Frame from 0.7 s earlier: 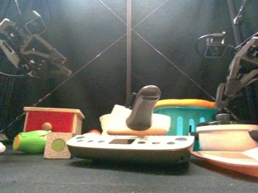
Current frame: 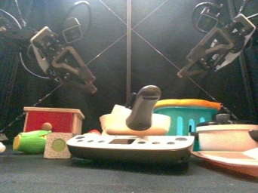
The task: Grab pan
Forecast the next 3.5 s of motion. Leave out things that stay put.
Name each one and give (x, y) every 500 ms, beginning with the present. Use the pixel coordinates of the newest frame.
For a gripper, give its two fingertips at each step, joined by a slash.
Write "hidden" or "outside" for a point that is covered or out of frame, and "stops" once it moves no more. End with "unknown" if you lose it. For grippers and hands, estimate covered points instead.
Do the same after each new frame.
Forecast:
cream frying pan with gray handle: (136, 120) (136, 120) (136, 120) (136, 120) (136, 120) (133, 121) (126, 122) (124, 121)
left gripper: (95, 79)/(96, 91) (108, 95)/(106, 104) (122, 112)/(116, 116) (127, 120)/(120, 122) (126, 121)/(119, 123) (126, 121)/(119, 124) (123, 120)/(116, 122) (122, 119)/(115, 122)
right gripper: (187, 58)/(178, 75) (181, 63)/(172, 78) (174, 67)/(167, 80) (170, 73)/(164, 82) (168, 80)/(164, 84) (167, 85)/(164, 85) (167, 86)/(164, 86) (167, 88)/(164, 87)

